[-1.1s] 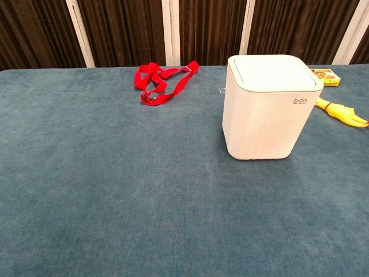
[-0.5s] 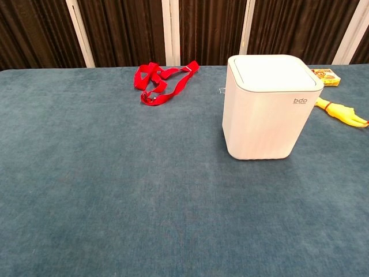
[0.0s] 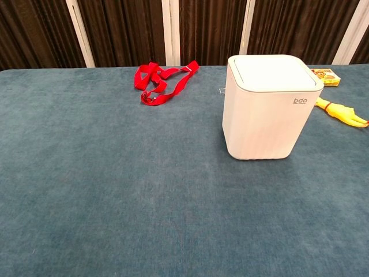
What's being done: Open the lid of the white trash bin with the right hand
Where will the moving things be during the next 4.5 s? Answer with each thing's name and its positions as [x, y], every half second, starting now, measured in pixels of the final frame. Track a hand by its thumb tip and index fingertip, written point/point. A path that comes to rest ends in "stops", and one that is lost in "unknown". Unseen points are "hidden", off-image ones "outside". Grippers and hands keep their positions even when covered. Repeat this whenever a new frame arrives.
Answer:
white trash bin lid: [274, 73] [274, 73] [274, 73] [274, 73] [274, 73] [274, 72] [274, 71] [269, 40] stops
right robot hand: outside outside [366, 76]/[347, 73] [351, 58]/[311, 64] [332, 67]/[295, 75] [328, 71]/[292, 80] [328, 66]/[291, 73] [342, 31]/[333, 17] outside outside

